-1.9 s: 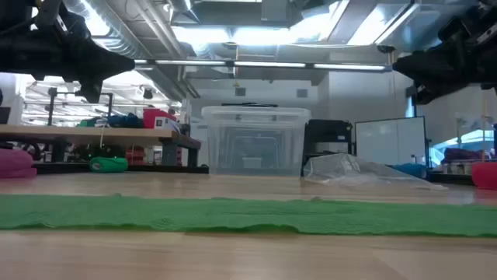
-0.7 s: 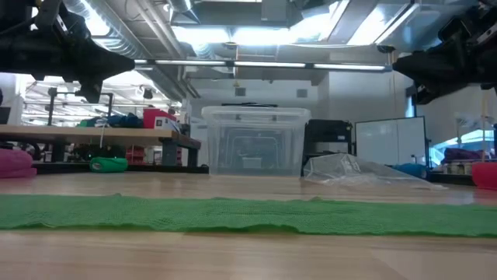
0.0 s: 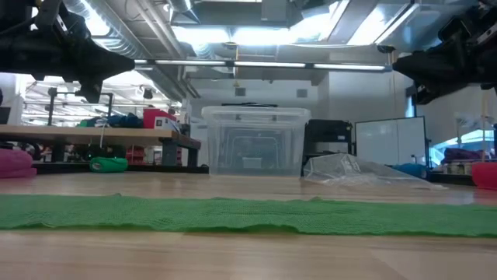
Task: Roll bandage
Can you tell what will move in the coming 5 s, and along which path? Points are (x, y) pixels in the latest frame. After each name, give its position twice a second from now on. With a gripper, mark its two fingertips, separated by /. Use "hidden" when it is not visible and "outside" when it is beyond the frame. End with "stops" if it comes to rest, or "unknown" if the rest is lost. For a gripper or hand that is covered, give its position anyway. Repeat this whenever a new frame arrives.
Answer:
robot's left gripper: (138, 69)/(138, 69) (138, 69)/(138, 69) (140, 57)/(140, 57) (162, 17)/(162, 17) (261, 0)/(261, 0) (378, 64)/(378, 64) (392, 166)/(392, 166) (324, 215)/(324, 215) (295, 165)/(295, 165) (389, 73)/(389, 73) (392, 66)/(407, 51)
robot's right gripper: (400, 59)/(398, 63) (400, 59)/(398, 62) (400, 53)/(397, 57) (398, 40)/(396, 43) outside outside outside outside outside/(462, 5) outside outside

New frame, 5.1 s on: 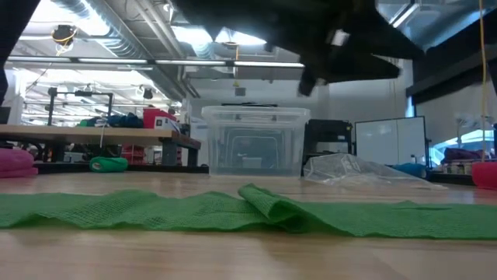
robot's left gripper: (402, 69)/(419, 52) (492, 109)/outside outside outside (495, 145)/outside (494, 138)/outside (481, 144)/outside (480, 142)/outside outside outside outside

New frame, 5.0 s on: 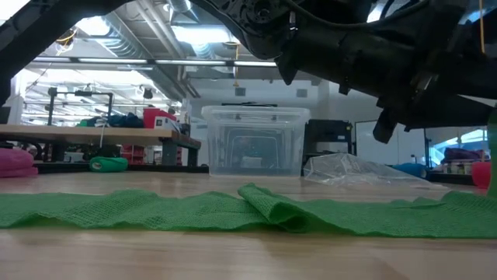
green bandage: (256, 211) (273, 206) (286, 181) (263, 151) (258, 147) (227, 151) (210, 145) (228, 127) (280, 113) (291, 111) (283, 115)
robot's right gripper: outside outside outside outside (424, 37)/(420, 52) (373, 37)/(364, 53) outside outside outside outside outside

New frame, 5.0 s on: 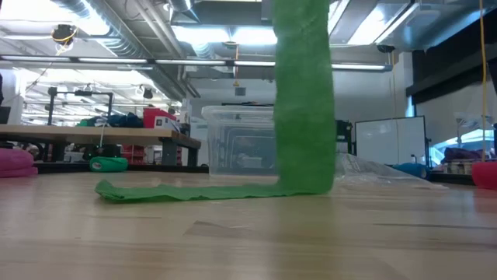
green bandage: (283, 115) (294, 110) (293, 110) (292, 110) (291, 110) (296, 108) (311, 103) (350, 96) (348, 96) (420, 65) (437, 52)

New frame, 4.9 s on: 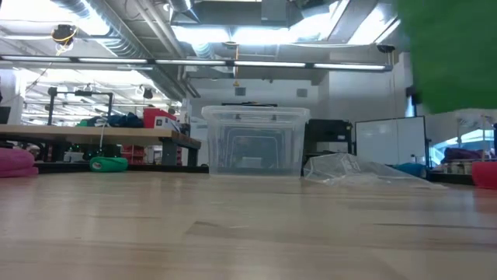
green bandage: (454, 53) (393, 50) (425, 62) (381, 117) (353, 137) (346, 144) (342, 146) (350, 133) (363, 121) (370, 106) (377, 69)
robot's left gripper: outside outside outside outside (323, 54)/(323, 54) (322, 64)/(322, 64) (329, 56)/(330, 56) (332, 38)/(332, 38) (345, 20)/(345, 20) (337, 29)/(338, 29) (335, 29)/(336, 28)
robot's right gripper: outside outside outside (314, 25)/(312, 43) (326, 12)/(321, 30) outside/(325, 21) outside/(394, 24) (445, 84)/(420, 107) (427, 75)/(404, 102) outside/(443, 2) outside

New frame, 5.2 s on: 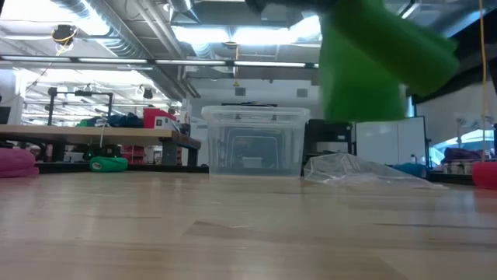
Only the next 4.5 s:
green bandage: (381, 54) (387, 63) (390, 72) (376, 81) (363, 89) (365, 90) (367, 91) (369, 90) (363, 90) (362, 90)
clear plastic bag: (363, 173) (363, 173) (362, 173) (355, 172) (347, 172) stops
robot's left gripper: (346, 5)/(347, 4) outside outside outside outside outside outside outside outside outside
robot's right gripper: outside (353, 30)/(355, 34) (383, 18)/(376, 39) (414, 0)/(399, 30) outside outside outside outside outside outside

